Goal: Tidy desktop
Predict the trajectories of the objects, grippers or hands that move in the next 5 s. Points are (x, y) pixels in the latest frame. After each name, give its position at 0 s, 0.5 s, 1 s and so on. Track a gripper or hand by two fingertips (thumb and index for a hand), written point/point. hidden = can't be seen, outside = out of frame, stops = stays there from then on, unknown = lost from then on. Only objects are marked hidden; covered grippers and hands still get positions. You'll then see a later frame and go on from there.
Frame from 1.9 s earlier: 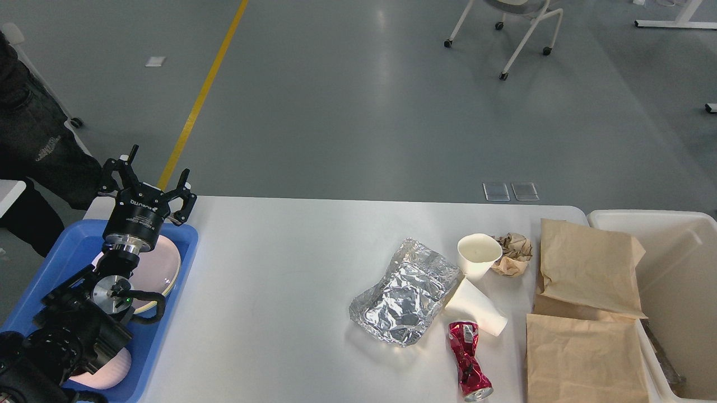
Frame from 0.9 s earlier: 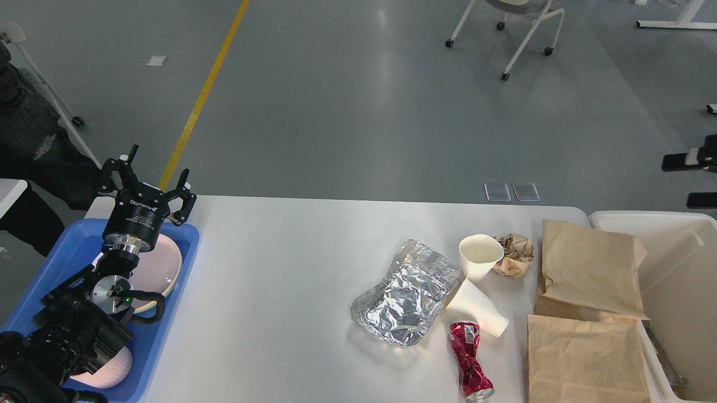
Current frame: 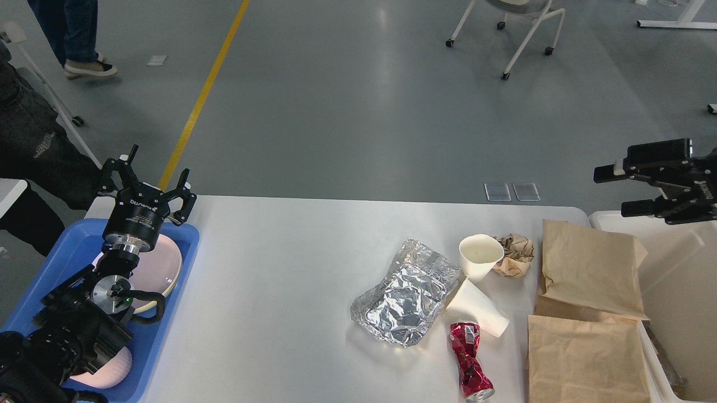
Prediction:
hand on the right: outside outside outside outside outside outside outside outside (178, 115)/(189, 119) (103, 116)/(111, 119) (105, 93)/(114, 96)
robot's right gripper: (585, 174)/(611, 204) (601, 157)/(626, 190) (595, 194)/(623, 229) (511, 165)/(549, 194) (421, 169)/(468, 178) (382, 218)/(429, 220) (388, 210)/(432, 217) (417, 156)/(457, 174) (421, 163)/(461, 184) (466, 153)/(507, 175) (607, 182)/(649, 209)

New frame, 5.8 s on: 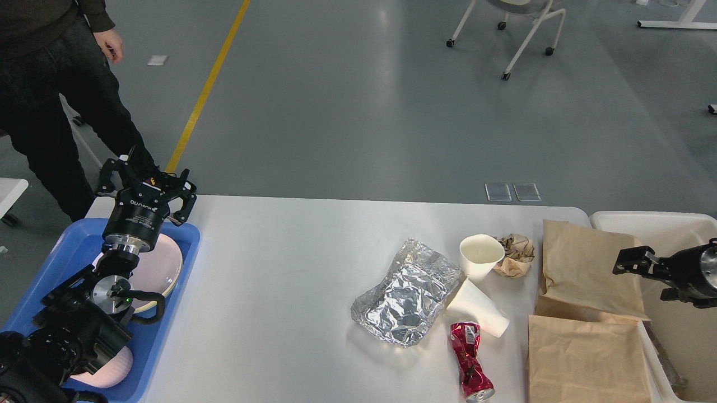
creased brown paper bag: (588, 273) (588, 273) (588, 273) (588, 273) (584, 272) (575, 269) (569, 267) stops
hand on the right: (110, 58)/(118, 62) (133, 43)/(142, 47) outside outside outside outside outside outside outside outside outside
robot's right gripper: (613, 270)/(656, 293) (613, 278)/(656, 301) (616, 292)/(652, 312) (618, 304)/(642, 316) (623, 313)/(623, 313) (621, 312)/(621, 312) (603, 275)/(639, 299) (615, 288)/(654, 317) (612, 282)/(641, 312) (573, 282)/(591, 306) (567, 278)/(587, 304)

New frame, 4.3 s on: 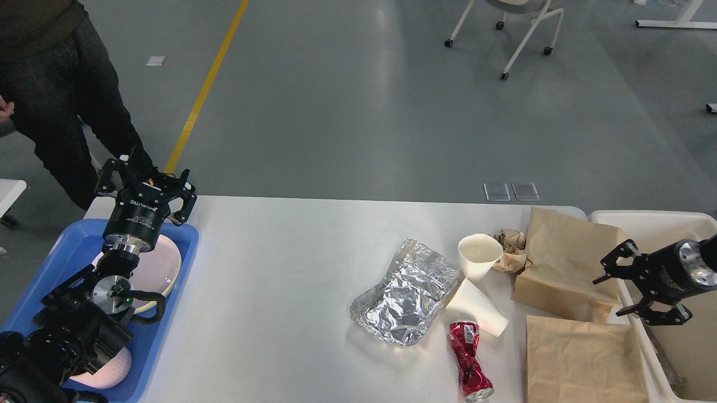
creased brown paper bag: (569, 266) (569, 266) (569, 266) (570, 268) (567, 270) (568, 270) (568, 270) (565, 274) (570, 272) (595, 263) (626, 230)
robot's right gripper: (601, 287)/(620, 311) (562, 276)/(581, 301) (574, 287)/(591, 309) (579, 301)/(579, 301) (565, 287)/(587, 315) (573, 281)/(605, 320) (580, 299)/(593, 316) (575, 308)/(575, 308) (593, 297)/(593, 297) (617, 266)/(617, 266) (643, 225)/(643, 225)

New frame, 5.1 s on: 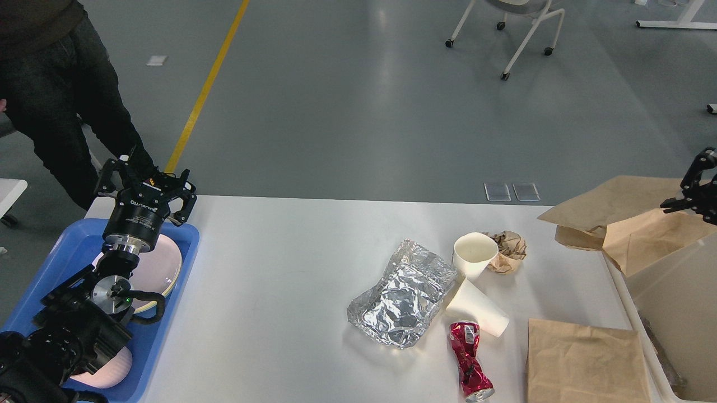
creased brown paper bag: (635, 221) (669, 147) (708, 114) (712, 122) (712, 133) (711, 187) (709, 265) (697, 309) (687, 352) stops
hand on the left: (6, 101)/(5, 107) (7, 101)/(6, 107) (7, 101)/(6, 107) (5, 101)/(4, 107) (5, 101)/(4, 107) (5, 101)/(3, 107) (5, 101)/(3, 107) outside outside outside (10, 41)/(6, 55)
robot's right gripper: (656, 209)/(656, 209) (715, 119)/(715, 119) outside outside outside outside outside outside outside outside (693, 306)/outside

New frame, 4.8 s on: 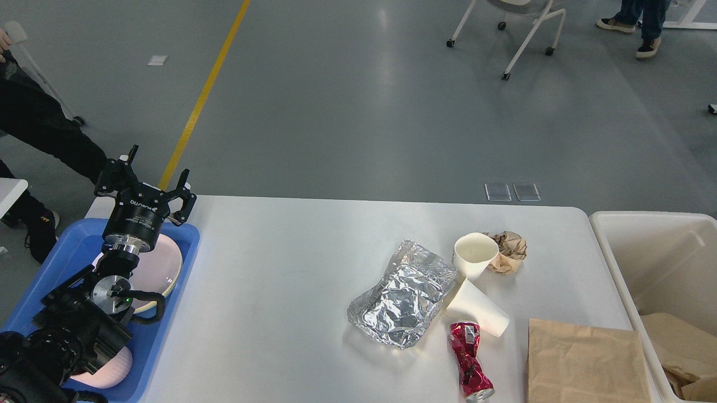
hand on the left: (10, 41)/(6, 55) outside outside outside outside outside outside outside outside (15, 48)/(9, 58) (4, 104)/(3, 109)
robot's right gripper: outside (652, 323)/(701, 371) (621, 311)/(672, 350) (608, 292)/(653, 334) (586, 275)/(626, 308) (588, 283)/(630, 303) (604, 253)/(648, 267) (620, 321)/(669, 327) (613, 341)/(662, 354) (610, 352)/(658, 367) (604, 369)/(622, 375)

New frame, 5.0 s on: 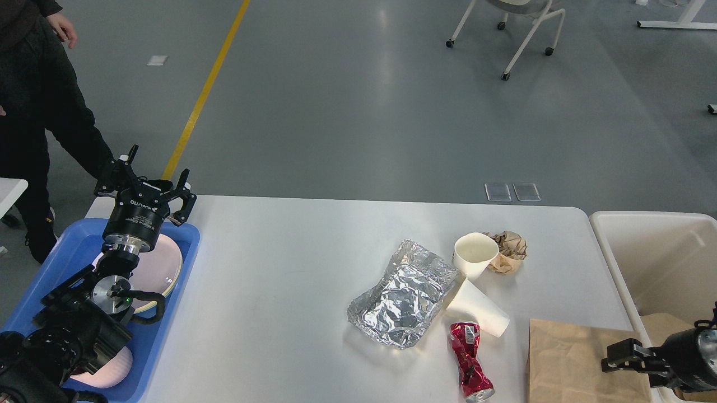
flat brown paper bag: (587, 367) (595, 371) (623, 305) (631, 183) (636, 112) (668, 95) (702, 168) (713, 220) (705, 279) (696, 287) (679, 292)
hand on the left: (3, 110)/(2, 114) (87, 20)/(85, 31) outside outside outside outside outside outside outside outside outside
hand on the right: (64, 39)/(73, 47) (79, 89)/(74, 95) (208, 69)/(204, 75) (248, 68)/(243, 75) (270, 51)/(265, 56) (325, 17)/(321, 23) outside outside outside outside outside
robot's right gripper: (607, 372)/(618, 375) (613, 381)/(613, 381) (648, 316)/(648, 316) (658, 169)/(658, 169) (666, 110)/(666, 110) (697, 89)/(697, 89) outside outside outside outside outside

